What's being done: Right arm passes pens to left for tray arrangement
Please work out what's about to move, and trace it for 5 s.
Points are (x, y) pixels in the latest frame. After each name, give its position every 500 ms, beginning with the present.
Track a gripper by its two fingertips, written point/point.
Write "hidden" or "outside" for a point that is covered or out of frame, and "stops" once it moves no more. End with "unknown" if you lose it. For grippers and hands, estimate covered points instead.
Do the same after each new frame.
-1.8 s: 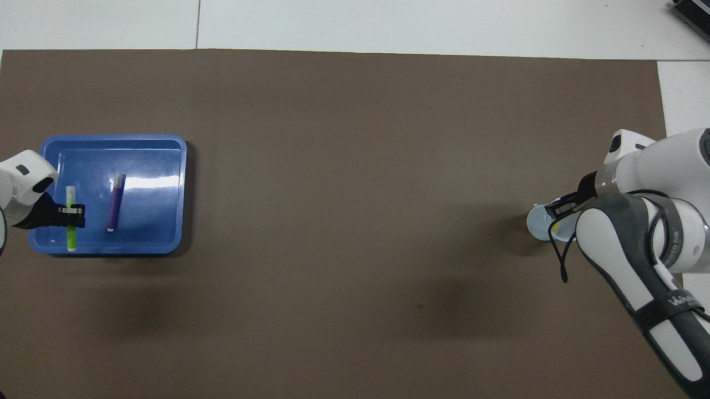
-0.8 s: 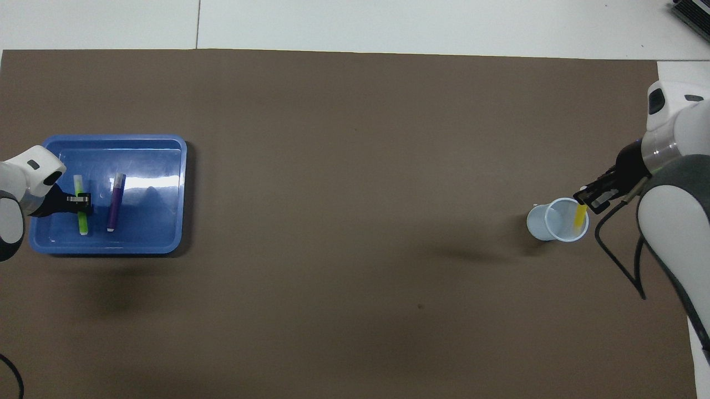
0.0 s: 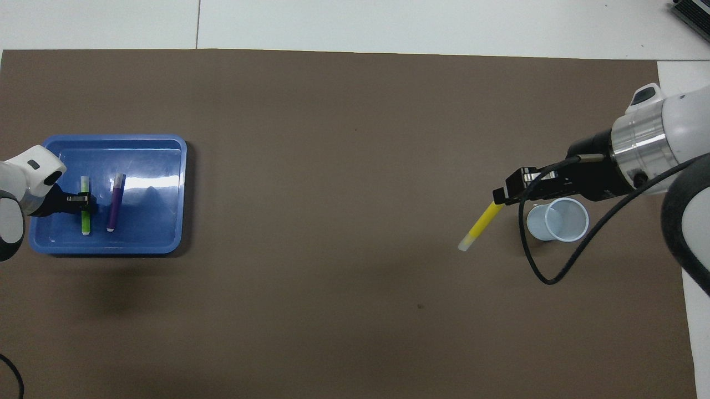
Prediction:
yellow pen: (480, 224) (402, 143) (309, 160) (283, 190) (300, 194) (321, 217) (325, 223) stops
robot's left gripper: (94, 207)/(68, 209) (110, 193)/(67, 200) (136, 172)/(99, 200) (150, 153)/(124, 200) (179, 158)/(168, 217) (223, 151)/(226, 213) (260, 187)/(269, 245) (277, 207)/(291, 263) (297, 205)/(315, 259) (302, 200)/(322, 253) (310, 200)/(330, 252)
robot's right gripper: (481, 181)/(474, 177) (433, 138)/(430, 128) (347, 168)/(347, 158) (322, 199)/(321, 189) (336, 200)/(335, 190) (355, 223)/(352, 215) stops

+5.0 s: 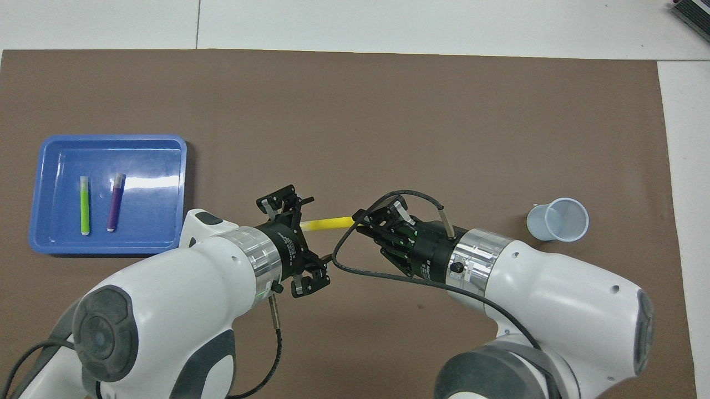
yellow pen: (325, 224) (326, 224) (328, 226) (335, 230) (342, 233) (342, 233) (342, 233) (340, 231) (312, 219) (295, 212) (284, 211)
robot's left gripper: (309, 200)/(330, 252) (316, 200)/(334, 247) (327, 218)/(331, 228) (329, 222)/(330, 227) (335, 230)/(337, 234) (335, 230)/(337, 235) (335, 230)/(336, 234) (328, 226)/(330, 230) (306, 217)/(307, 221) (288, 209)/(289, 214) (278, 208)/(279, 213)
robot's right gripper: (360, 224)/(357, 216) (361, 224)/(358, 216) (362, 225)/(359, 217) (362, 226)/(359, 218) (373, 236)/(361, 204) (383, 242)/(366, 200) (432, 242)/(401, 214) (503, 243)/(462, 236) (572, 245)/(528, 256) (604, 245)/(559, 265) (617, 246)/(573, 267)

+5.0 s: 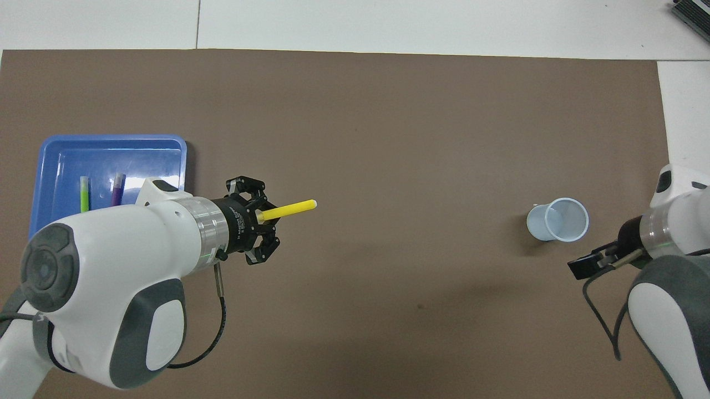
yellow pen: (283, 211) (258, 207) (240, 208) (217, 211) (190, 216) (159, 223) (134, 230) (123, 236) (122, 246) (119, 252) (119, 258)
robot's left gripper: (277, 208)/(278, 213) (254, 204)/(255, 209) (235, 205)/(236, 209) (214, 207)/(214, 212) (187, 211)/(187, 216) (157, 218)/(157, 223) (133, 224)/(133, 229) (123, 228)/(123, 233) (123, 238)/(121, 242) (121, 245)/(119, 249) (121, 248)/(118, 252)
robot's right gripper: (618, 246)/(574, 266) (636, 228)/(588, 250) (633, 227)/(585, 250) (638, 225)/(589, 247) (638, 224)/(589, 247) (648, 216)/(595, 231) (649, 204)/(597, 217) (652, 204)/(600, 217) (654, 205)/(601, 217) (654, 204)/(602, 217) (663, 204)/(609, 217)

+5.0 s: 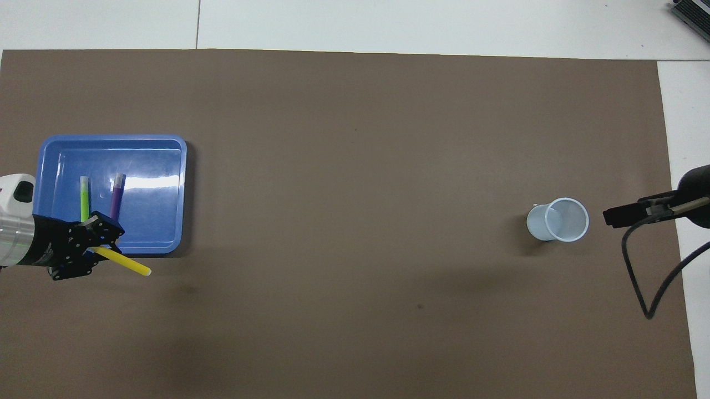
yellow pen: (119, 258) (115, 254) (121, 249) (123, 244) (131, 241) (144, 237) (146, 232) (150, 218) (151, 213) (152, 209) (158, 206)
robot's left gripper: (121, 248)/(118, 252) (118, 241)/(114, 244) (123, 240)/(119, 242) (122, 236)/(118, 238) (139, 229)/(135, 231) (147, 224)/(144, 225) (151, 214)/(147, 215) (152, 204)/(148, 205) (153, 201)/(149, 202) (156, 194)/(149, 196) (169, 187)/(133, 198)

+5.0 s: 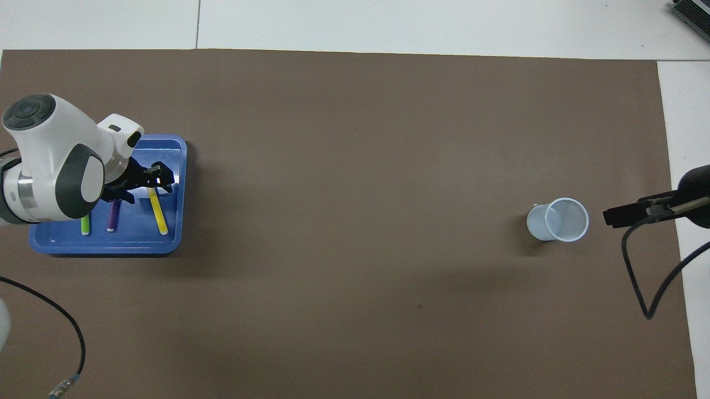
robot's left gripper: (168, 188)/(135, 198) (169, 186)/(130, 198) (154, 169)/(113, 182) (130, 161)/(83, 176) (111, 163)/(58, 178) (101, 179)/(43, 195) (78, 181)/(15, 199) (93, 175)/(34, 192) (103, 200)/(47, 214) (94, 191)/(36, 204) (76, 190)/(13, 204)

